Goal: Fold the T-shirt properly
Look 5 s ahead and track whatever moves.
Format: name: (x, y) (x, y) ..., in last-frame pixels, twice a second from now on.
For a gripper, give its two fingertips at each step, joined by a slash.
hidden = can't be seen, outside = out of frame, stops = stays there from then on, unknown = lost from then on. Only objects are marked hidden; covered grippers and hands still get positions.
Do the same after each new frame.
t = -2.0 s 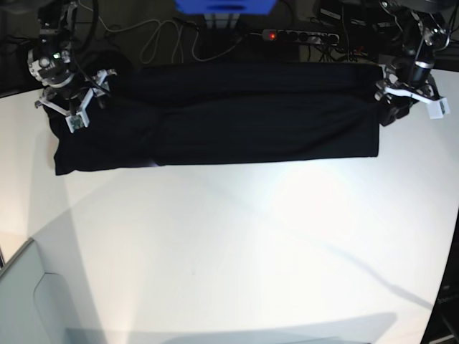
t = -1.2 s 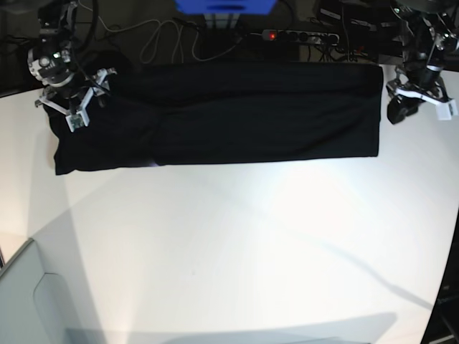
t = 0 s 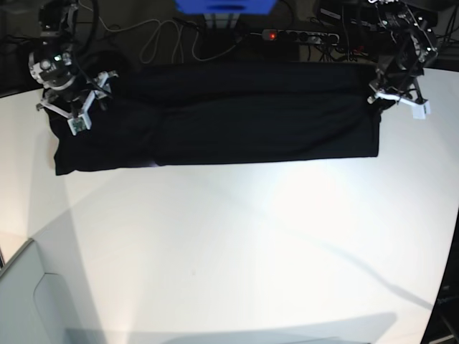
black T-shirt with sun print: (217, 116) (222, 116) (219, 118) (194, 118) (179, 118) (174, 119) (171, 119) stops
robot's left gripper: (382, 102)/(376, 107) (382, 102)/(381, 103) (390, 126)/(388, 127) (306, 134)/(303, 134) (236, 136)/(233, 135) (203, 134)/(201, 133) (189, 133)/(187, 132) (192, 134)/(181, 129) (257, 143)/(245, 140) (306, 130)/(297, 131) (306, 127)/(297, 128)
robot's right gripper: (97, 116)/(71, 124) (101, 116)/(75, 124) (101, 116)/(75, 124) (101, 115)/(75, 123) (101, 115)/(75, 123) (101, 115)/(75, 123) (101, 115)/(75, 123) (101, 115)/(75, 123) (99, 121)/(72, 130) (72, 135)/(42, 139) (71, 137)/(46, 137)

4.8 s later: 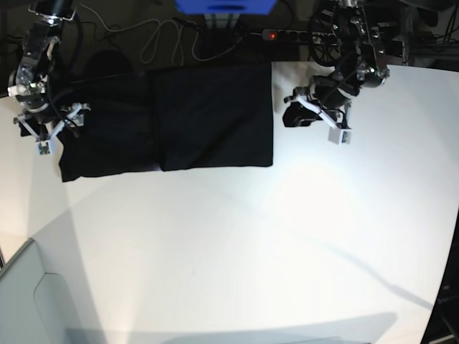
black T-shirt with sun print: (169, 120) (171, 119) (174, 118) (187, 117) (212, 116) (219, 116) (224, 115) stops
robot's left gripper: (306, 127)/(297, 128) (306, 125)/(296, 126) (305, 121)/(296, 122) (304, 125)/(294, 126) (295, 125)/(286, 126) (294, 123)/(285, 124) (341, 116)/(332, 117) (376, 110)/(367, 114) (379, 110)/(370, 114) (399, 100)/(391, 104) (399, 96)/(391, 100)
robot's right gripper: (71, 137)/(43, 139) (74, 135)/(71, 135) (72, 144)/(69, 145) (130, 136)/(126, 139) (224, 127)/(221, 130) (267, 121)/(265, 124) (273, 115)/(253, 145) (234, 119)/(211, 147) (264, 65)/(255, 98) (239, 138)/(226, 158) (242, 133)/(241, 134)

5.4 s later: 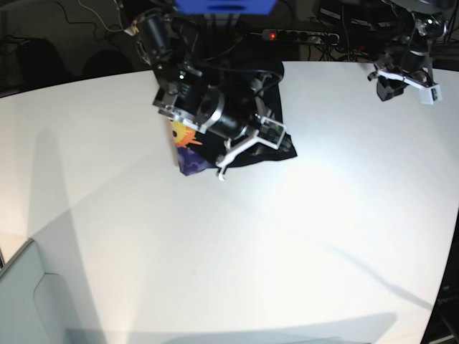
black T-shirt with sun print: (227, 115) (228, 114) (229, 114) (230, 114) (231, 114) (231, 114) (231, 115) (228, 118) (209, 122) (191, 127) (186, 131)
robot's left gripper: (400, 94)/(391, 98) (401, 99)/(392, 103) (401, 99)/(392, 103) (407, 91)/(399, 95) (399, 99)/(392, 104) (333, 118)/(319, 124) (286, 113)/(271, 117) (271, 124)/(269, 125) (246, 152)/(244, 151) (186, 166)/(185, 162) (175, 179)/(180, 160)
robot's right gripper: (282, 157)/(281, 158) (253, 110)/(252, 111) (283, 107)/(283, 108) (269, 134)/(268, 134) (265, 141)/(265, 142) (173, 163)/(172, 164) (158, 159)/(158, 159) (133, 166)/(132, 166) (75, 161)/(74, 161) (44, 142)/(43, 142) (49, 129)/(48, 129)

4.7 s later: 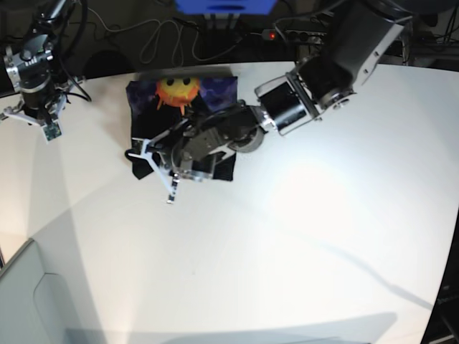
black T-shirt with sun print: (184, 128) (188, 133) stops
robot's left gripper: (174, 164)/(174, 160) (178, 191)/(183, 166) (189, 233)/(187, 205) (368, 220)/(347, 204) (443, 154)/(421, 146) outside/(443, 112) outside/(441, 93) outside/(439, 82) outside/(439, 76) (447, 39)/(439, 39) (362, 19)/(362, 19)
robot's right gripper: (45, 134)/(44, 134) (51, 128)/(50, 129) (69, 123)/(69, 124) (155, 125)/(154, 126) (159, 108)/(158, 109) (214, 108)/(214, 109) (223, 98)/(222, 99) (170, 127)/(170, 128) (131, 118)/(131, 118) (96, 86)/(95, 86) (102, 35)/(102, 35)

